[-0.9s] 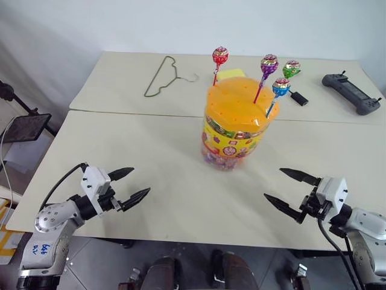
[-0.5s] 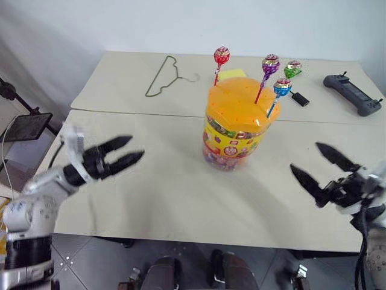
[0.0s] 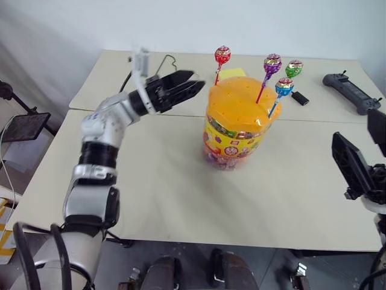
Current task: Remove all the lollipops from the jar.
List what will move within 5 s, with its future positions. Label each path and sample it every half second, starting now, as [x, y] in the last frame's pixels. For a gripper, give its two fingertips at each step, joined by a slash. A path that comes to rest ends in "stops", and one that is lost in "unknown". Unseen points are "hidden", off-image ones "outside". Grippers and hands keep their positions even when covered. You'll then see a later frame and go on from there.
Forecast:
red lollipop: [220, 63] [220, 63] [189, 19] [141, 123] [119, 164] [121, 171] stops
blue lollipop: [282, 93] [279, 92] [276, 94] [285, 94] [283, 93] [285, 93] [281, 92] [307, 74] [337, 133] [323, 183] [325, 184]
green lollipop: [291, 74] [289, 73] [284, 72] [292, 75] [291, 74] [293, 74] [289, 73] [291, 74] [292, 74] [281, 72] [286, 72]
purple lollipop: [270, 72] [267, 72] [262, 72] [272, 73] [271, 73] [273, 73] [269, 72] [271, 72] [274, 72] [261, 71] [266, 72]
left gripper: [195, 72]/[206, 82] [217, 68]/[222, 73] [193, 22]/[194, 24] [142, 125]/[143, 126] [117, 170]/[127, 176] [136, 113]/[141, 133] [149, 106]/[149, 124] [159, 109]/[159, 129] [179, 132]/[177, 163] [183, 129]/[180, 161] [159, 79]/[162, 94]
right gripper: [370, 109]/[336, 132] [385, 118]/[356, 137] [369, 95]/[332, 127] [295, 145]/[286, 184] [274, 158]/[270, 194] [283, 91]/[265, 123] [276, 101]/[258, 121] [296, 87]/[288, 95] [335, 142]/[332, 144] [329, 172]/[320, 181] [294, 81]/[284, 91]

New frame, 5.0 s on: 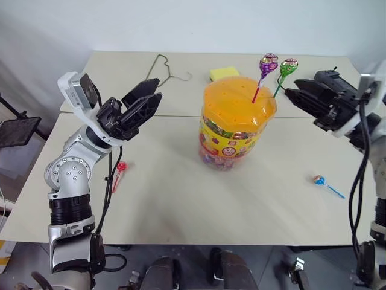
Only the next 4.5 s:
blue lollipop: [325, 184] [324, 183] [323, 182] [320, 180] [322, 180] [324, 179] [324, 179] [324, 179] [321, 177] [324, 179]
green lollipop: [286, 72] [303, 109] [320, 145] [327, 176] [337, 206] [343, 224] [344, 224] [344, 224] [341, 222] [341, 223]
purple lollipop: [266, 72] [265, 71] [265, 70] [259, 69] [262, 69] [262, 69] [268, 60] [313, 105] [310, 151] [292, 153]
left gripper: [159, 79]/[162, 94] [171, 101]/[173, 121] [183, 124]/[183, 148] [192, 143]/[191, 170] [169, 112]/[170, 130] [154, 100]/[157, 112] [155, 100]/[157, 113] [180, 132]/[182, 157] [188, 146]/[188, 174] [159, 147]/[166, 169]
right gripper: [294, 81]/[284, 91] [310, 118]/[303, 125] [326, 154]/[322, 159] [333, 182]/[331, 185] [294, 117]/[286, 129] [256, 80]/[245, 99] [252, 77]/[248, 84] [304, 119]/[302, 122] [325, 165]/[317, 175] [286, 148]/[278, 175]

